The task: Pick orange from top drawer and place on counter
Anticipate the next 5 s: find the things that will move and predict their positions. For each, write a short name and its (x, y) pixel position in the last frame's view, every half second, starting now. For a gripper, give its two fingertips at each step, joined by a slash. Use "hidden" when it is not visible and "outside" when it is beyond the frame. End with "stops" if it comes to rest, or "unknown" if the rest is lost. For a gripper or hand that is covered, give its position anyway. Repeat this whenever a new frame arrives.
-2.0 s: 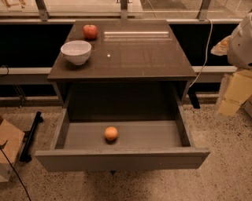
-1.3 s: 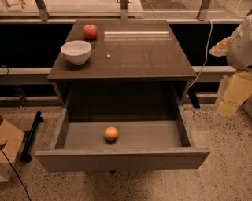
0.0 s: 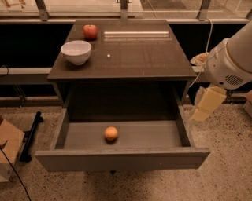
robot gripper: (192, 122)/(191, 62) (174, 123)/(178, 63) (158, 119)/(162, 64) (153, 120)/(157, 67) (148, 121)/(152, 70) (142, 123)/(146, 74) (136, 126)/(141, 80) (129, 130)/(136, 88) (121, 135)/(128, 95) (112, 141)/(119, 101) (107, 144)/(115, 106)

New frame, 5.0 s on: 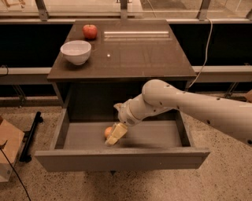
orange: (111, 133) (111, 133) (111, 133) (111, 133) (113, 131) (114, 124) (117, 114) (123, 99) (131, 84) (138, 69) (140, 62)
robot gripper: (107, 144)/(115, 106) (107, 145)/(115, 108) (106, 146)/(115, 111) (106, 142)/(113, 120) (107, 138)/(113, 125) (108, 131)/(113, 118) (111, 121)/(116, 108) (117, 107)/(121, 92) (124, 93)/(128, 77) (131, 77)/(136, 63) (133, 69)/(139, 57)

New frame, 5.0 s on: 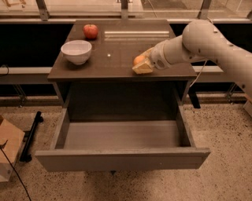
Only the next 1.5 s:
robot gripper: (133, 69)/(139, 57) (134, 66)/(140, 56) (133, 65)/(141, 55) (133, 66)/(146, 52)

